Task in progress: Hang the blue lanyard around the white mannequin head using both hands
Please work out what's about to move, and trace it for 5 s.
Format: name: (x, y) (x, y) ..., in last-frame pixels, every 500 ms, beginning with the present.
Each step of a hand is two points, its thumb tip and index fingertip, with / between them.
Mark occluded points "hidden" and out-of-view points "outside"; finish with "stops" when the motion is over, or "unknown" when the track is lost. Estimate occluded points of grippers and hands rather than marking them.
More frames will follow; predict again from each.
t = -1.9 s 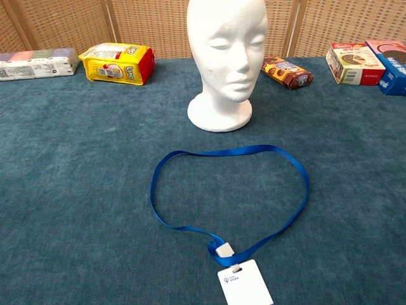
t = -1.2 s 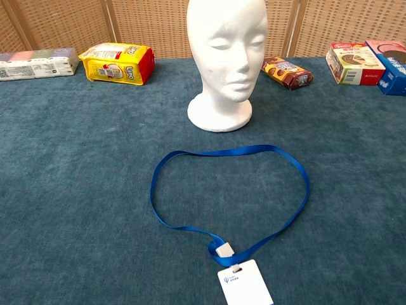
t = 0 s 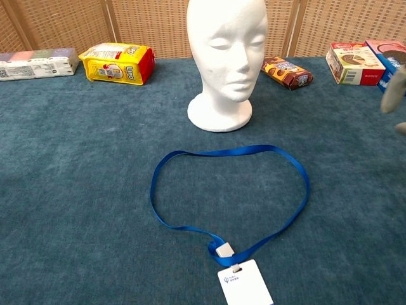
right robot hand: (396, 128)/(385, 111) (346, 136)/(342, 117) (327, 160)/(320, 136) (306, 166)/(302, 150) (299, 173)/(294, 161) (302, 181)/(295, 170) (307, 187)/(299, 178) (309, 189)/(301, 180) (312, 190)/(304, 181) (316, 190)/(308, 181) (317, 191)/(309, 182)

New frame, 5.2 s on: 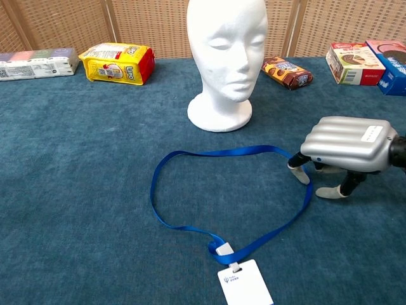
left robot hand: outside outside outside outside outside outside (21, 134)/(36, 96) (68, 156)/(88, 130) (95, 165)/(101, 151) (106, 173)/(105, 159) (123, 178)/(118, 166)
right robot hand: (317, 193)/(308, 183) (315, 194)/(307, 185) (311, 193)/(306, 186) (307, 192)/(304, 186) (305, 187)/(303, 182) (302, 183)/(300, 179) stops

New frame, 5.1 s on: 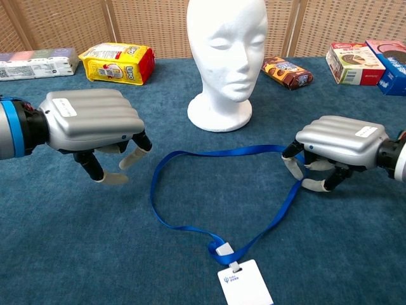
blue lanyard with ID badge: (231, 219) (231, 219) (232, 219) (232, 218) (232, 218) (232, 218) (233, 217) (233, 218) (232, 218) (231, 218) (229, 210)
left robot hand: (127, 179)/(121, 167) (138, 188)/(134, 175) (150, 193)/(154, 179) (149, 198)/(154, 184) (149, 201)/(154, 187) (149, 201)/(154, 189) (151, 199)/(155, 190) (154, 199)/(154, 191) (158, 199)/(151, 191) (158, 194)/(146, 186) (155, 172)/(140, 165)
right robot hand: (303, 183)/(301, 179) (303, 183)/(302, 179) (304, 182)/(303, 178) (305, 181)/(304, 177) (306, 180)/(304, 176) (306, 180)/(305, 176) (308, 180)/(306, 176) (308, 179)/(307, 175) (308, 179)/(307, 175) (307, 175)/(305, 171) (310, 160)/(308, 155)

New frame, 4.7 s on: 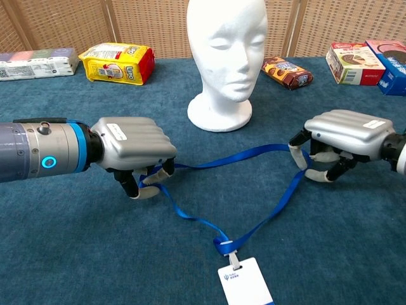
blue lanyard with ID badge: (230, 217) (228, 206) (219, 140) (197, 60) (179, 28) (169, 15) (166, 6) (160, 3) (167, 4) (176, 12) (191, 27)
left robot hand: (158, 190)/(144, 182) (154, 161)/(137, 154) (143, 108)/(124, 104) outside outside outside outside outside outside outside outside
right robot hand: (306, 173)/(304, 168) (313, 151)/(311, 147) (329, 111)/(327, 106) outside outside outside outside outside outside outside outside

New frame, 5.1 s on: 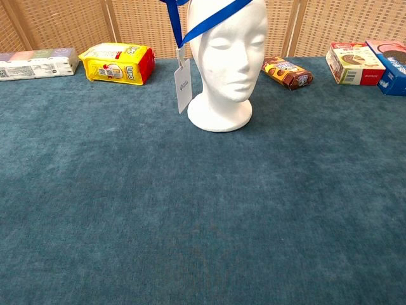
blue lanyard with ID badge: (195, 30) (202, 38) (199, 36) (196, 37) (196, 38) (199, 40) (202, 45) (206, 104) (205, 117) stops

